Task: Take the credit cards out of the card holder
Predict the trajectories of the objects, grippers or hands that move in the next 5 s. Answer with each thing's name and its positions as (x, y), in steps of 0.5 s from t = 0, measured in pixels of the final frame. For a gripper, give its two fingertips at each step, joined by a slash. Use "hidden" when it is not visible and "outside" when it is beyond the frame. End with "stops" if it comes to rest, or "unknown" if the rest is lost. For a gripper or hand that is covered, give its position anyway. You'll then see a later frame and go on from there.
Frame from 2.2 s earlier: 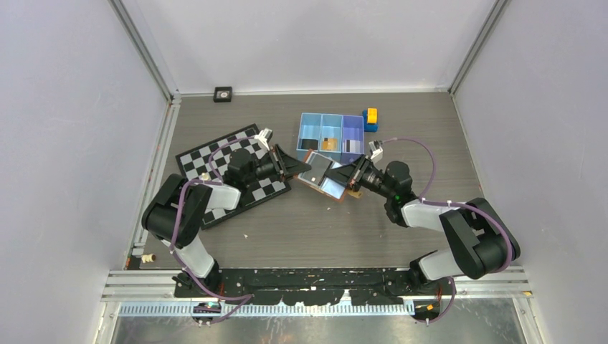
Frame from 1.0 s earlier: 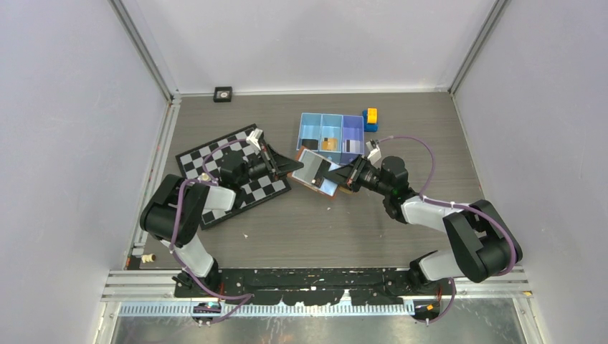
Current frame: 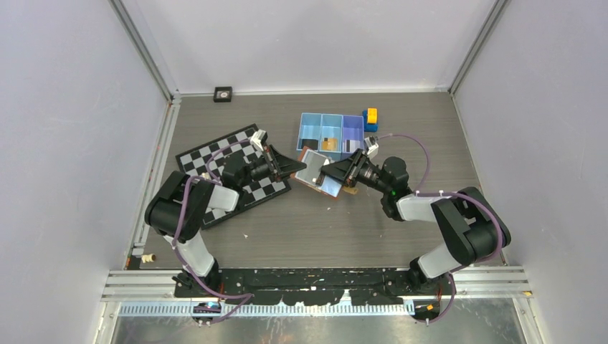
brown card holder with blue sleeves: (318, 172) (318, 171) (310, 167) (303, 164) (289, 165) (270, 168) (265, 170) (265, 170) (266, 171) stops
first black credit card: (322, 172) (322, 171) (321, 170) (320, 170) (322, 162) (322, 146) (317, 139) (312, 136) (309, 139) stops
robot's left gripper: (306, 166)/(306, 165) (304, 164)/(304, 163) (294, 160)/(294, 159) (287, 158)/(287, 157) (276, 159)/(276, 158) (253, 165)/(254, 163) (250, 168)/(252, 167) (251, 168)/(253, 167) stops
robot's right gripper: (322, 167)/(322, 170) (325, 167)/(325, 167) (326, 169)/(326, 169) (326, 169)/(326, 169) (329, 166)/(329, 167) (328, 143)/(328, 143) (321, 136)/(321, 136) (316, 133)/(316, 133) (310, 137)/(311, 138) (309, 133)/(316, 136) (313, 138)/(322, 141)

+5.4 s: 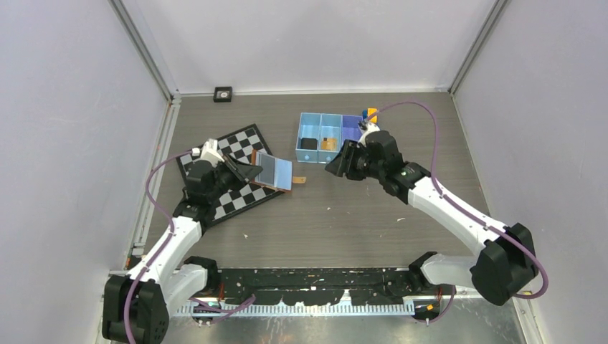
brown card holder with blue sleeves: (274, 172) (272, 177) (281, 185) (299, 196) (304, 197) stops
robot's left gripper: (259, 168)/(260, 167) (256, 169)/(257, 168) (263, 178)/(264, 177) (285, 190)/(287, 189) (291, 191)/(293, 190) (287, 191)/(289, 190) (290, 191)/(293, 190) stops
robot's right gripper: (327, 168)/(337, 170) (343, 163)/(363, 171) (340, 162)/(358, 170) (317, 181)/(336, 183) (301, 197)/(315, 197) (304, 196)/(310, 198) (305, 195)/(308, 196) (303, 196)/(306, 197) (303, 196)/(306, 197) (302, 195)/(306, 197) (299, 192)/(312, 197)

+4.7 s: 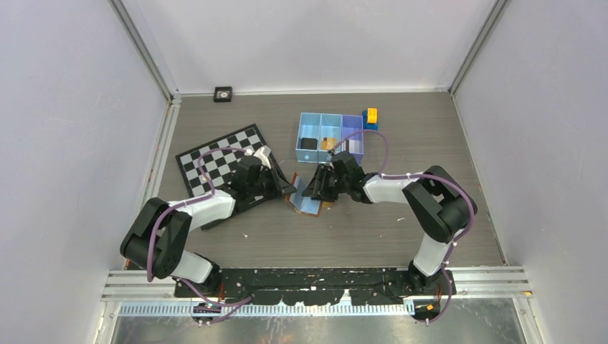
robot's left gripper: (293, 190)/(295, 189) (293, 190)/(294, 190) (294, 190)/(296, 190) (294, 191)/(296, 190) (292, 190)/(293, 189) (291, 190)/(292, 189) (292, 190)/(293, 189) (290, 189)/(291, 189) (282, 188)/(283, 187) stops
robot's right gripper: (303, 194)/(312, 197) (299, 188)/(310, 195) (298, 185)/(309, 193) (299, 186)/(303, 189) (306, 188)/(307, 189) (306, 188)/(306, 188) (302, 187)/(305, 190) (303, 188)/(304, 189) (306, 189)/(308, 191) (312, 183)/(320, 190) (309, 187)/(313, 191)

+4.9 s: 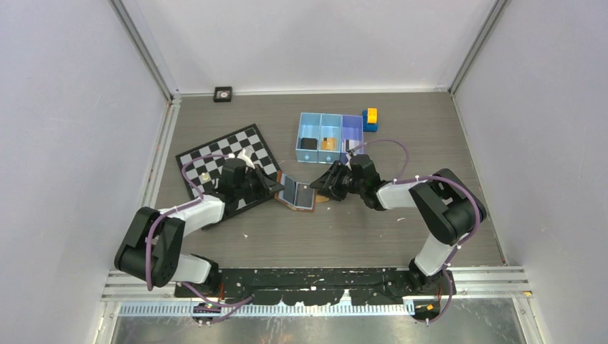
brown card holder with blue sleeves: (295, 193) (296, 195) (293, 188) (290, 181) (291, 176) stops
second black credit card: (305, 196) (306, 199) (304, 190) (302, 182) (303, 176) (303, 170) (306, 171) (307, 171) (305, 170) stops
robot's left gripper: (281, 187)/(282, 186) (284, 194)/(291, 189) (292, 194)/(293, 194) (284, 181)/(285, 180) (280, 174)/(281, 174) (285, 173)/(285, 173) (262, 178)/(270, 172) (277, 177)/(280, 176) (290, 182)/(293, 181) (295, 180)/(296, 179) (294, 176)/(295, 174)
robot's right gripper: (311, 186)/(318, 191) (310, 192)/(312, 194) (309, 191)/(313, 193) (308, 177)/(323, 183) (307, 177)/(318, 182) (309, 177)/(310, 178) (312, 176)/(312, 177) (312, 177)/(313, 177) (311, 176)/(312, 177) (308, 177)/(308, 177) (306, 176)/(307, 176)

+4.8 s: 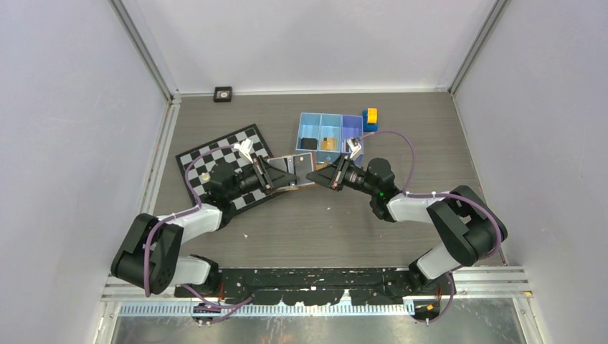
brown card holder with blue sleeves: (292, 172) (290, 173) (288, 174) (294, 175) (307, 174) (314, 178) (316, 180) (316, 181) (316, 181) (317, 178) (318, 169)
second black credit card: (301, 169) (299, 170) (296, 171) (294, 171) (290, 169) (289, 160) (299, 143) (306, 136) (308, 140) stops
robot's left gripper: (294, 177)/(295, 175) (294, 175)/(295, 174) (292, 175)/(292, 174) (287, 177)/(287, 177) (282, 174)/(282, 174) (282, 167)/(282, 167) (291, 146)/(291, 146) (303, 135)/(304, 135) (303, 140)/(307, 138) (286, 146)/(308, 141) (273, 189)/(293, 181)
robot's right gripper: (307, 176)/(307, 176) (306, 176)/(306, 176) (303, 176)/(304, 176) (310, 174)/(310, 175) (318, 172)/(318, 173) (326, 176)/(326, 176) (330, 179)/(330, 180) (332, 180)/(332, 181) (332, 181)/(332, 181) (332, 181)/(332, 181) (333, 174)/(333, 174)

